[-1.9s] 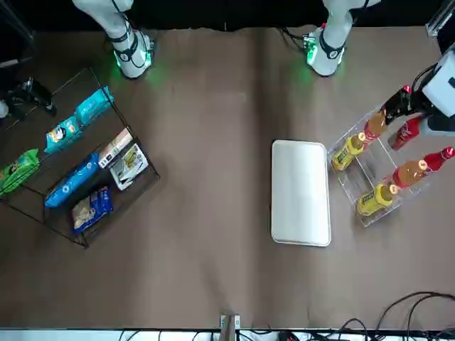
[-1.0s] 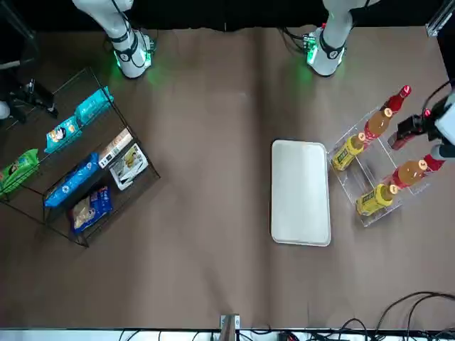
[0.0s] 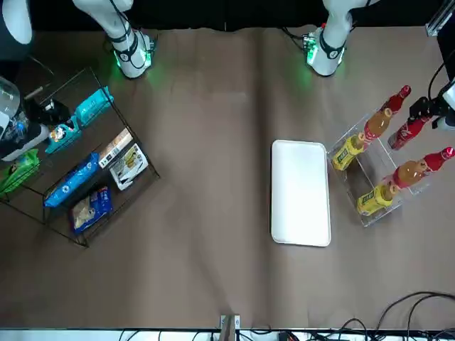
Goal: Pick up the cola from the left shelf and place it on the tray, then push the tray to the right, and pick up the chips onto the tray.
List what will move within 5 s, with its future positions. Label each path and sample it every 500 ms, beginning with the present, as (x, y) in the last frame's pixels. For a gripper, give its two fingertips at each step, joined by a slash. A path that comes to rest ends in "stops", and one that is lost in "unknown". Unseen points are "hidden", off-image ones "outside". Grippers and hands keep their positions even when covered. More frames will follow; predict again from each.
red cola bottle: (407, 132) (407, 132) (407, 131) (408, 130) (415, 132) (378, 154) (336, 178) (310, 189) (306, 188) stops
teal chips packet: (63, 134) (62, 134) (61, 134) (59, 133) (56, 133) (52, 131) (47, 127) (50, 122) (68, 116) (86, 115) (98, 118)
left gripper: (74, 128)/(52, 140) (72, 129)/(55, 139) (69, 131)/(59, 137) (66, 132)/(57, 137) (61, 133)/(53, 138) (58, 130)/(50, 135) (54, 125)/(47, 130) (57, 120)/(49, 125) (73, 115)/(65, 120) (91, 114)/(83, 119) (104, 118)/(96, 123)
right gripper: (411, 110)/(417, 122) (414, 112)/(420, 122) (417, 113)/(423, 122) (420, 112)/(426, 120) (430, 113)/(435, 121) (387, 139)/(390, 148) (340, 168)/(341, 175) (310, 184)/(311, 191) (314, 186)/(315, 193) (323, 187)/(323, 194) (322, 187)/(322, 193)

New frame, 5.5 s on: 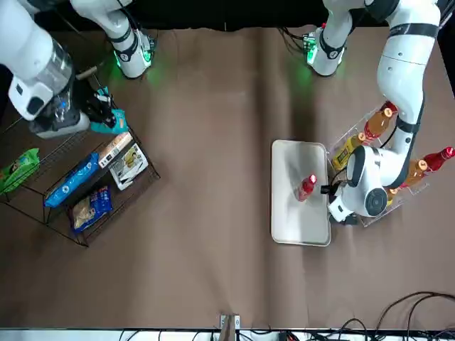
red cola bottle: (306, 188) (303, 188) (292, 188) (265, 182) (226, 173) (225, 173) stops
white rectangular tray: (301, 193) (298, 193) (287, 193) (261, 188) (225, 179) (224, 179) stops
teal chips packet: (109, 121) (117, 129) (127, 137) (142, 147) (166, 161) (175, 168) (183, 175) (191, 181) (194, 179) (205, 172) (207, 171)
left gripper: (115, 121)/(107, 126) (123, 129)/(116, 134) (132, 138)/(125, 142) (149, 147)/(142, 152) (176, 159)/(170, 166) (184, 165)/(178, 172) (193, 171)/(186, 178) (200, 177)/(193, 183) (203, 173)/(197, 180) (209, 169)/(203, 178) (193, 176)/(192, 186)
right gripper: (321, 187)/(321, 193) (318, 187)/(318, 193) (307, 186)/(307, 191) (280, 180)/(280, 185) (244, 169)/(244, 175) (277, 168)/(277, 175) (309, 167)/(310, 176) (343, 162)/(344, 173) (369, 121)/(373, 136) (375, 121)/(379, 136) (373, 119)/(377, 134)

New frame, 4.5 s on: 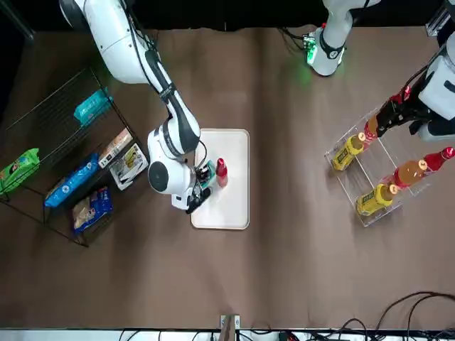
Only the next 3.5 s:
left gripper: (210, 169)/(203, 178) (192, 176)/(191, 187) (174, 183)/(178, 196) (124, 158)/(131, 175) (91, 141)/(72, 150) (83, 131)/(58, 139) (79, 121)/(51, 129) (75, 112)/(45, 120)

